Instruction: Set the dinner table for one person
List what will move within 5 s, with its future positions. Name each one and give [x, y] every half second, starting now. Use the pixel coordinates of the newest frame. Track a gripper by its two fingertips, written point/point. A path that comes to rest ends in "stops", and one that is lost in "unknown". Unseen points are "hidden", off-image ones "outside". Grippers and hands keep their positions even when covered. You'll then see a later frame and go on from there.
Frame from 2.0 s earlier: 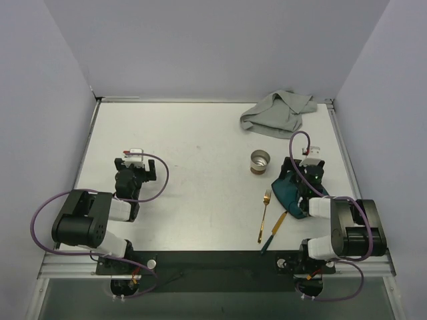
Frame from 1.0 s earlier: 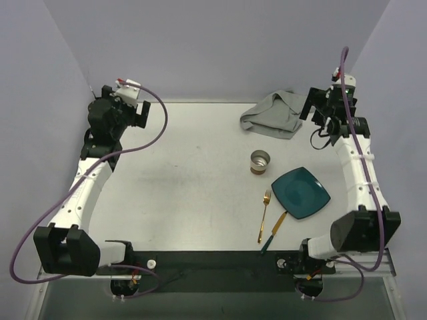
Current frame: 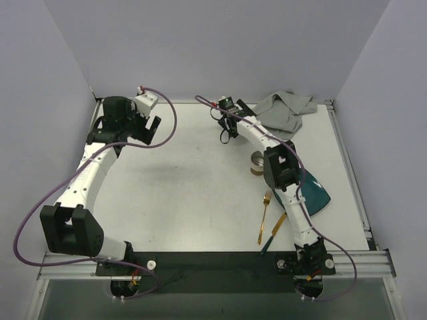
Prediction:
grey cloth placemat: [278, 115] [278, 115] [279, 115] [192, 115] [149, 183] [154, 187] stops
left gripper: [130, 107]/[159, 118] [130, 107]/[159, 117] [128, 106]/[156, 116] [87, 105]/[118, 104] [105, 136]/[130, 131] [109, 162]/[126, 165] [110, 184]/[124, 187] [110, 188]/[123, 190] [113, 186]/[125, 187] [117, 187]/[125, 190] [116, 184]/[120, 186]
right gripper: [235, 130]/[252, 114] [241, 125]/[248, 118] [243, 124]/[247, 121] [177, 70]/[180, 74] [214, 150]/[217, 153] [225, 166]/[227, 170] [229, 170]/[231, 173] [230, 172]/[232, 175] [228, 173]/[230, 176] stops

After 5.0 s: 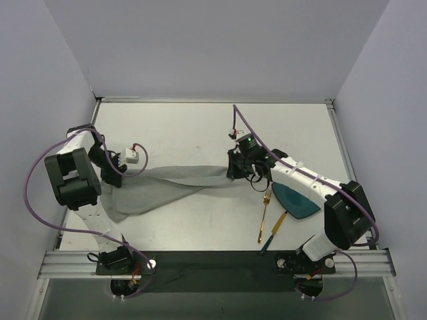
grey cloth placemat: [154, 189] [154, 188] [155, 189] [155, 190] [154, 190] [156, 191] [163, 193] [169, 191] [158, 122] [151, 74] [169, 143]
left gripper: [116, 184]/[120, 186] [116, 182]/[120, 184] [122, 185]/[126, 187] [122, 190]/[126, 192] [119, 194]/[123, 196] [116, 191]/[120, 193] [103, 182]/[107, 185] [94, 163]/[98, 165] [82, 80]/[85, 81] [77, 49]/[81, 50] [106, 165]/[108, 167]
right gripper: [227, 174]/[230, 177] [227, 174]/[230, 177] [227, 174]/[230, 177] [227, 174]/[230, 177] [227, 174]/[230, 177] [228, 178]/[231, 182] [236, 198]/[239, 201] [238, 173]/[241, 177] [227, 91]/[229, 95] [217, 66]/[219, 69] [208, 177]/[211, 180]

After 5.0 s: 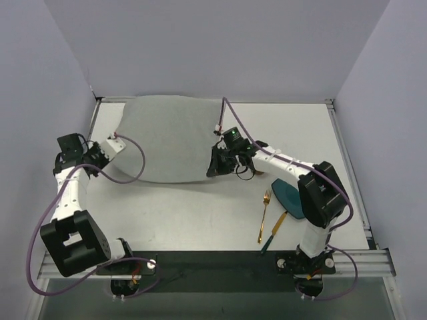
grey cloth placemat: [169, 139] [173, 174] [173, 182] stops
teal square plate: [301, 193] [301, 193] [301, 193] [301, 193] [301, 193] [301, 193] [301, 193] [301, 192] [301, 186] [303, 179] [304, 172]
left gripper: [105, 160]/[108, 163] [108, 207]/[111, 209] [102, 230]/[123, 218] [105, 214]/[126, 196] [124, 203]/[141, 185] [137, 191]/[152, 170] [140, 194]/[155, 172] [141, 196]/[156, 173] [141, 193]/[155, 170] stops
right gripper: [207, 173]/[209, 176] [218, 211]/[221, 213] [225, 225]/[238, 224] [233, 209]/[251, 208] [237, 193]/[255, 192] [272, 185]/[291, 194] [290, 203]/[294, 220] [298, 206]/[296, 224] [297, 197]/[296, 210] [305, 192]/[304, 202] [309, 189]/[308, 195]

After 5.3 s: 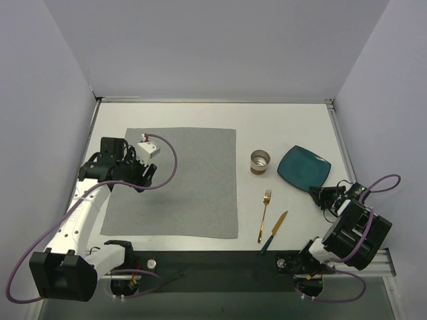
teal square plate: [304, 169] [306, 162] [292, 133] [261, 110] [189, 138] [168, 164] [167, 176] [165, 178] stops
left gripper: [140, 191]/[155, 166] [140, 190]/[155, 165] [138, 188]/[153, 163] [134, 186]/[148, 161] [124, 184]/[133, 157] [122, 188]/[130, 162] [124, 194]/[132, 169] stops
right gripper: [310, 187]/[310, 191] [317, 173]/[318, 177] [307, 143]/[308, 147] [278, 118]/[280, 122] [207, 141]/[209, 145] [183, 168]/[185, 172] [182, 183]/[184, 188] [182, 186]/[184, 190] [182, 188]/[184, 192] [184, 189]/[185, 195] [198, 185]/[195, 198]

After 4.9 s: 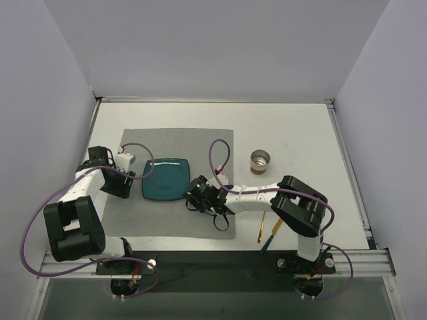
gold knife with teal handle: [274, 232] [274, 232] [274, 232] [276, 233] [280, 233] [268, 181] [232, 160] [200, 175] [203, 179] [206, 181] [206, 181]
left gripper: [125, 197]/[133, 173] [122, 189]/[130, 164] [124, 188]/[132, 162] [124, 189]/[132, 162] [124, 189]/[132, 163] [125, 187]/[135, 160] [125, 187]/[136, 161] [125, 190]/[136, 163] [125, 191]/[137, 165] [125, 191]/[137, 165] [131, 186]/[143, 160]
right gripper: [188, 185]/[185, 197] [230, 187]/[227, 203] [265, 226]/[277, 235] [269, 238]/[276, 242] [274, 239]/[278, 241] [264, 193]/[268, 194] [230, 172]/[234, 172] [198, 182]/[202, 182] [201, 186]/[205, 186] [204, 187]/[208, 187] [203, 179]/[221, 181]

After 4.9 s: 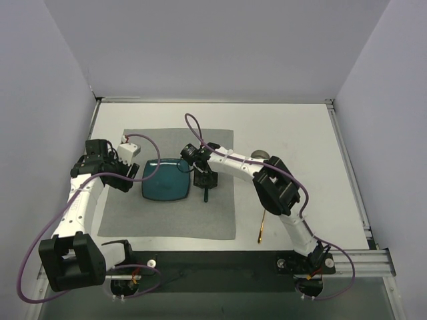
gold fork: [264, 216] [264, 216] [264, 216] [264, 216] [264, 217] [262, 220] [266, 201] [207, 170] [130, 160] [130, 174] [132, 175]
left gripper: [125, 191]/[137, 165] [149, 168]/[163, 144] [230, 202]/[253, 188] [261, 216]/[282, 200] [268, 219]/[284, 207] [266, 216]/[270, 214] [268, 197]/[272, 194] [206, 166]/[210, 163] [127, 158]/[129, 155] [127, 171]/[130, 168] [129, 173]/[132, 170]
right gripper: [197, 187]/[214, 187] [220, 154]/[242, 161] [298, 159]/[312, 172] [309, 166]/[324, 181] [310, 168]/[326, 183] [312, 168]/[327, 184] [313, 165]/[328, 181] [313, 164]/[327, 180] [305, 163]/[320, 179] [301, 164]/[317, 179] [298, 165]/[314, 180]

